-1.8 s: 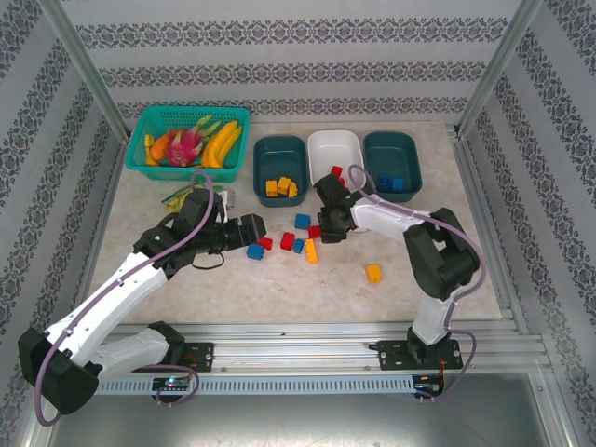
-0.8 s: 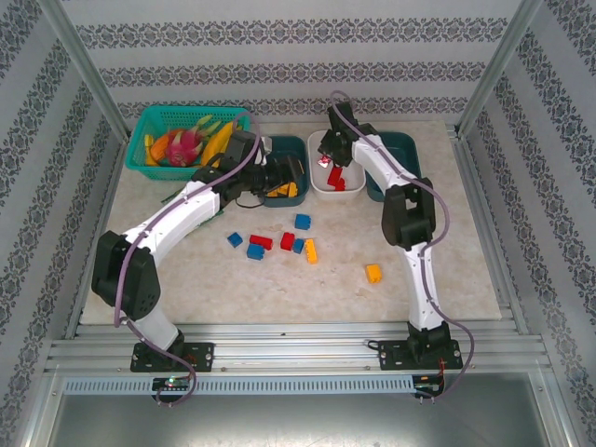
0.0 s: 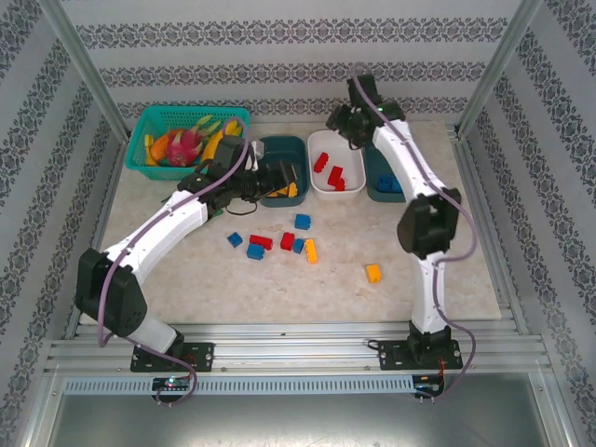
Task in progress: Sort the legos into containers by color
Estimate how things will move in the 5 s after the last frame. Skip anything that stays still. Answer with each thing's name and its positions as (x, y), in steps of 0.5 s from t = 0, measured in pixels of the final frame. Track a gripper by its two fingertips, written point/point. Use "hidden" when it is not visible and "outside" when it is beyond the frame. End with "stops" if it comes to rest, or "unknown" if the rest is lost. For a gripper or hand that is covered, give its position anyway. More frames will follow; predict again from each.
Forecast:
long yellow lego brick: (311, 250) (311, 250) (311, 250) (311, 250) hidden hidden hidden (288, 171) stops
robot's left gripper: (273, 187)/(293, 177) (256, 209)/(275, 200) (276, 241)/(294, 236) (300, 265)/(318, 259) (305, 264)/(314, 261) (313, 252)/(320, 250) (288, 176)/(294, 173) (289, 170)/(295, 167) (291, 175)/(303, 168) (266, 168)/(285, 157) (228, 214)/(250, 203)
robot's right gripper: (334, 126)/(349, 136) (342, 153)/(362, 159) (340, 233)/(358, 236) (356, 249)/(374, 252) (357, 253)/(375, 256) (355, 251)/(373, 254) (334, 222)/(352, 227) (321, 199)/(336, 207) (320, 202)/(335, 211) (291, 211)/(318, 218) (294, 222)/(315, 227)

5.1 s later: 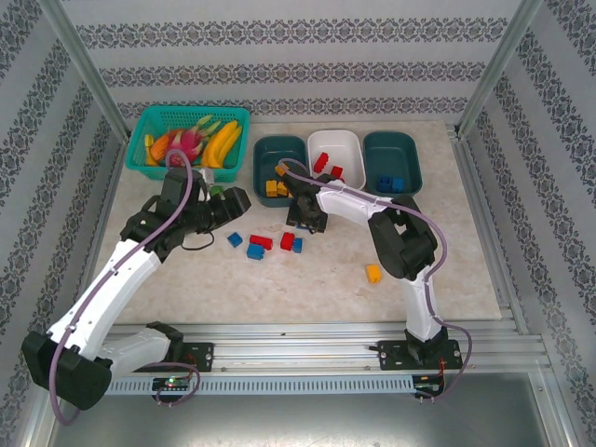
blue lego brick: (303, 222) hidden hidden (386, 169) (383, 175) hidden (383, 175) stops
robot's left gripper: (226, 213)/(248, 202) (230, 220)/(250, 208) (282, 200)/(303, 192) (293, 188)/(314, 180) (288, 187)/(310, 179) (274, 188)/(297, 179) (236, 217)/(259, 207) (228, 241)/(250, 230) (237, 252)/(256, 242) (243, 247)/(261, 233) (257, 243)/(270, 231)
robot's right gripper: (296, 223)/(314, 228) (305, 220)/(316, 222) (370, 173)/(381, 178) (385, 159)/(395, 165) (377, 169)/(394, 177) (364, 150)/(385, 157) (310, 209)/(331, 208) (313, 218)/(335, 217) (323, 232)/(343, 233) stops

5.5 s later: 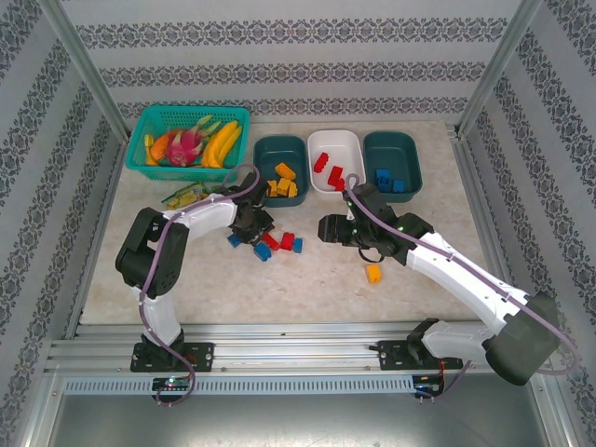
long red lego brick: (269, 241) (270, 226) (298, 173) (320, 172) (324, 181) stops
robot's left gripper: (261, 240)/(268, 234) (262, 223)/(267, 219) (289, 168)/(294, 165) (315, 162)/(320, 161) (319, 173)/(324, 172) (316, 168)/(330, 166) (303, 137)/(320, 132) (252, 211)/(271, 204) (179, 263)/(200, 247) (156, 284)/(175, 267) (151, 283)/(171, 266)
robot's right gripper: (323, 229)/(343, 232) (337, 217)/(357, 222) (367, 187)/(387, 196) (367, 174)/(383, 187) (366, 176)/(382, 189) (365, 177)/(382, 190) (365, 184)/(384, 194) (341, 209)/(362, 212) (245, 249)/(268, 238) (228, 247)/(248, 234) (234, 244)/(243, 238)

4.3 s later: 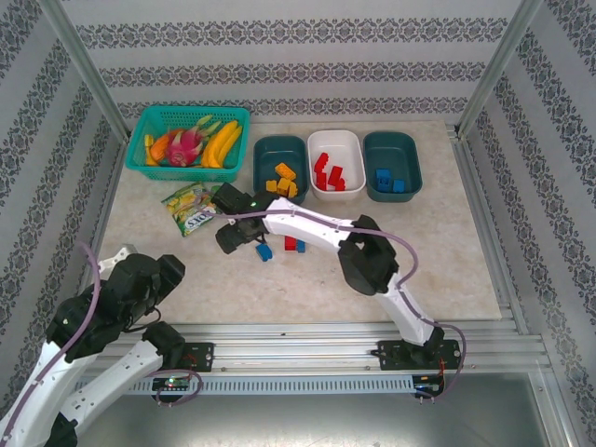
robot's left gripper: (160, 282)/(178, 265) (152, 283)/(171, 265) (159, 279)/(182, 262) (228, 226)/(255, 213) (279, 192)/(305, 182) (287, 191)/(312, 182) (263, 198)/(289, 188) (208, 239)/(235, 226) (188, 260)/(215, 244) (187, 261)/(213, 244) (232, 230)/(257, 216)
robot's right gripper: (229, 244)/(251, 230) (231, 246)/(246, 236) (237, 237)/(246, 233) (341, 153)/(351, 154) (387, 160)/(395, 164) (386, 157)/(399, 165) (361, 150)/(380, 157) (278, 243)/(301, 235) (255, 249)/(273, 240) (262, 254)/(270, 249) (301, 193)/(311, 193)

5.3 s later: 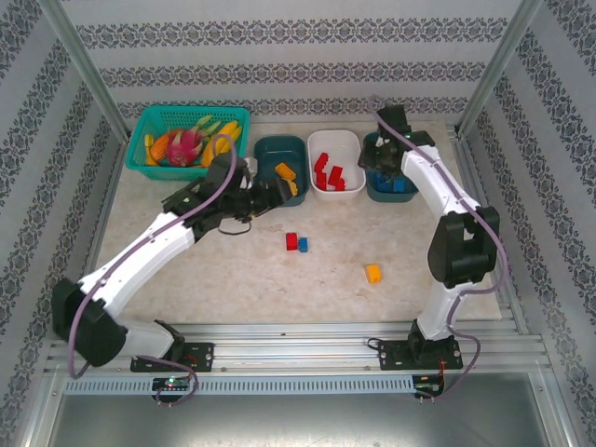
short yellow lego brick: (373, 273) (373, 273) (373, 273) (373, 273) (373, 273) (371, 273) (363, 267) hidden hidden (292, 158) (291, 157)
robot's left gripper: (266, 206)/(290, 194) (310, 177)/(333, 167) (329, 169)/(352, 159) (338, 197)/(364, 194) (349, 259)/(378, 256) (359, 279)/(382, 276) (364, 275)/(375, 273) (323, 212)/(333, 208) (282, 155)/(290, 150) (286, 158)/(297, 149) (276, 139)/(292, 124)
robot's right gripper: (364, 163)/(374, 166) (377, 145)/(385, 149) (372, 155)/(383, 163) (377, 143)/(392, 152) (390, 195)/(414, 207) (393, 223)/(416, 234) (389, 227)/(411, 237) (377, 203)/(394, 212) (328, 187)/(345, 199) (323, 179)/(340, 191) (300, 199)/(321, 202)

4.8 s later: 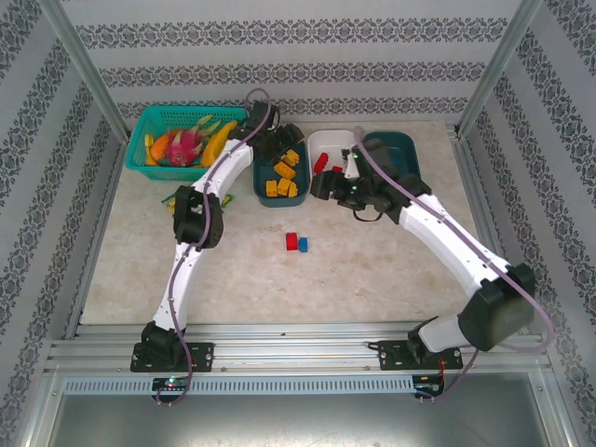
small blue lego brick: (303, 245) (303, 245) (303, 245) hidden (306, 245) (311, 246) hidden hidden (380, 149) stops
robot's left gripper: (285, 153)/(299, 139) (243, 155)/(262, 139) (217, 232)/(235, 218) (217, 235)/(235, 221) (221, 236)/(239, 222) (254, 225)/(272, 214) (294, 177)/(311, 164) (318, 145)/(334, 132) (320, 143)/(336, 130) (291, 161)/(312, 149) (232, 222)/(255, 211)
robot's right gripper: (314, 189)/(334, 196) (301, 216)/(320, 217) (296, 254)/(317, 250) (296, 253)/(313, 250) (301, 248)/(310, 246) (324, 219)/(332, 219) (382, 154)/(389, 157) (385, 142)/(390, 146) (382, 143)/(391, 152) (366, 136)/(380, 146) (290, 213)/(316, 212)

